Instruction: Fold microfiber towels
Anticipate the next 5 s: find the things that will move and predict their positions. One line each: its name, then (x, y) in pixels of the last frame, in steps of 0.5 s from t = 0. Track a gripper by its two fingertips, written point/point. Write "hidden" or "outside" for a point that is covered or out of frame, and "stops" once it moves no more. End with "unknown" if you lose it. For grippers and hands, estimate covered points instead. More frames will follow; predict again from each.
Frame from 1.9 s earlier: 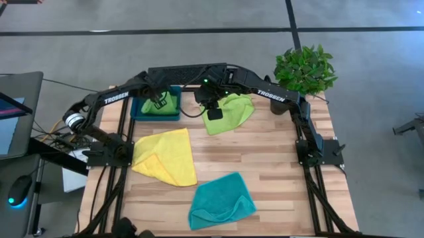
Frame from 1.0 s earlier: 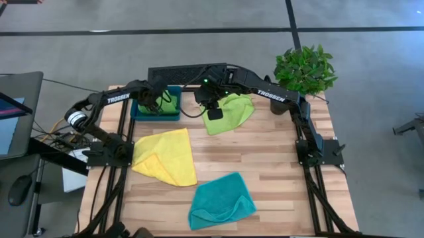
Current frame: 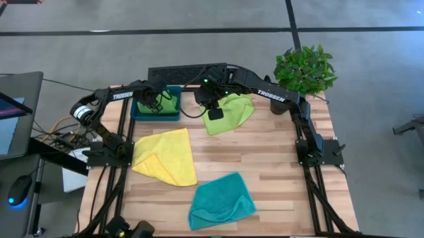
robot's left gripper: (146, 97)/(150, 102) (151, 93)/(155, 98) (161, 121)/(163, 127) (152, 149)/(154, 155) (151, 157)/(152, 164) (151, 157)/(152, 164) (152, 155)/(153, 162) (152, 154)/(154, 161) (152, 154)/(154, 161) (154, 152)/(156, 159) (155, 158)/(157, 165)
robot's right gripper: (202, 106)/(200, 99) (207, 104)/(205, 97) (221, 131)/(218, 123) (207, 161)/(203, 154) (196, 180)/(192, 173) (192, 188)/(188, 182) (196, 185)/(192, 180) (197, 180)/(193, 174) (197, 181)/(195, 179) (198, 180)/(198, 180) (204, 175)/(204, 175)

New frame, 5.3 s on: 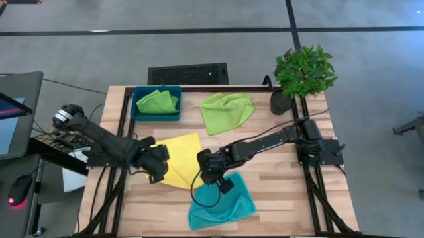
robot's left gripper: (161, 158)/(163, 165) (171, 157)/(171, 163) (167, 156)/(167, 162) (168, 156)/(168, 162) (167, 157)/(167, 163) (168, 160)/(168, 165) (170, 162)/(170, 167) (169, 161)/(170, 166) (169, 162)/(169, 166) stops
robot's right gripper: (207, 178)/(207, 178) (208, 177)/(208, 177) (207, 177)/(207, 176) (207, 177)/(207, 177) (207, 177)/(207, 177) (207, 174)/(206, 174) (206, 172)/(206, 172) (206, 172)/(206, 172) (206, 170)/(206, 170) stops

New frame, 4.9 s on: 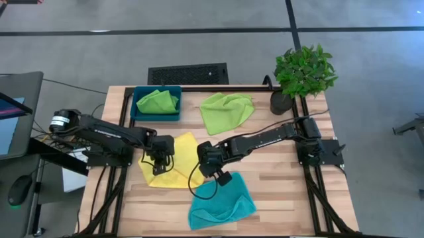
robot's left gripper: (167, 165)/(167, 165) (168, 165)/(168, 165) (168, 163)/(168, 166) (167, 163)/(167, 167) (168, 167)/(168, 168) (167, 168)/(167, 168) (161, 167)/(161, 167) (149, 166)/(149, 166) (147, 164)/(148, 164) (149, 162)/(149, 162) (146, 164)/(146, 164)
robot's right gripper: (206, 169)/(206, 169) (206, 168)/(206, 168) (205, 166)/(205, 166) (205, 166)/(205, 166) (205, 165)/(205, 165) (205, 165)/(205, 165) (196, 156)/(196, 156) (194, 143)/(194, 142) (195, 139)/(195, 139) (193, 134)/(193, 134) (192, 135)/(192, 133)

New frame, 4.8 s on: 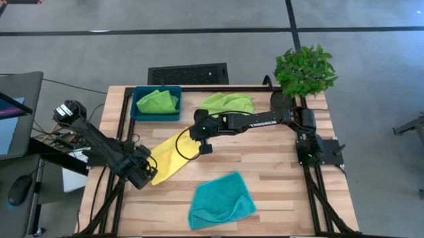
yellow towel: (172, 155) (172, 155) (172, 155) (172, 155) (172, 155) (172, 154) (174, 152) (184, 146) (191, 141) stops
robot's left gripper: (147, 162)/(147, 162) (146, 164)/(146, 165) (143, 163)/(147, 166) (162, 177)/(163, 183) (158, 177)/(158, 183) (156, 180)/(156, 181) (159, 172)/(159, 172) (176, 156)/(176, 156) (191, 139)/(191, 139) (200, 129)/(200, 129) (202, 126)/(202, 128)
robot's right gripper: (192, 134)/(192, 134) (192, 136)/(191, 132) (193, 138)/(192, 128) (198, 148)/(196, 138) (198, 160)/(196, 149) (200, 159)/(198, 148) (204, 158)/(202, 147) (212, 157)/(210, 147) (218, 153)/(216, 142) (221, 153)/(219, 142) (221, 153)/(220, 142)

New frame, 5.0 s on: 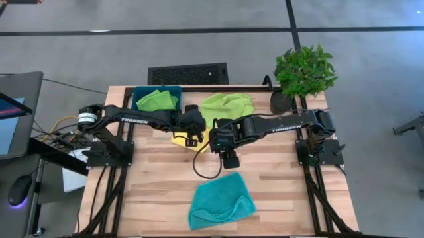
robot's left gripper: (202, 126)/(202, 128) (203, 122)/(203, 129) (193, 123)/(194, 129) (190, 120)/(190, 126) (189, 120)/(189, 126) (189, 117)/(189, 123) (192, 118)/(192, 125) (195, 121)/(194, 127) (195, 124)/(194, 130) (192, 129)/(192, 129) (185, 124)/(185, 124)

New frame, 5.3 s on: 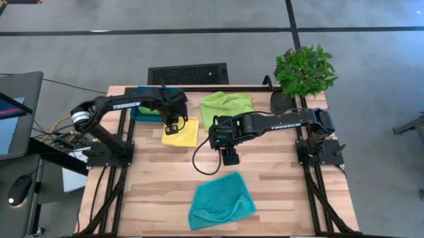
yellow towel: (180, 132) (169, 116) (162, 105) stops
light green towel: (225, 111) (225, 111) (225, 111) (225, 111) (225, 111) (225, 111) (225, 111) (225, 111) (225, 112) (224, 114) (220, 120)
robot's left gripper: (177, 122)/(177, 122) (164, 106)/(164, 106) (155, 93)/(155, 93) (155, 93)/(155, 94) (156, 91)/(160, 96) (180, 113)/(180, 119) (201, 126)/(200, 132) (209, 128)/(208, 134) (208, 126)/(207, 132) (204, 133)/(204, 133) (197, 147)/(197, 147)
robot's right gripper: (222, 150)/(220, 139) (222, 150)/(220, 139) (222, 150)/(220, 139) (222, 150)/(220, 139) (221, 149)/(220, 138) (230, 145)/(229, 134) (239, 144)/(240, 133) (242, 143)/(242, 132) (242, 144)/(242, 132) (243, 144)/(244, 132) (242, 154)/(240, 143)

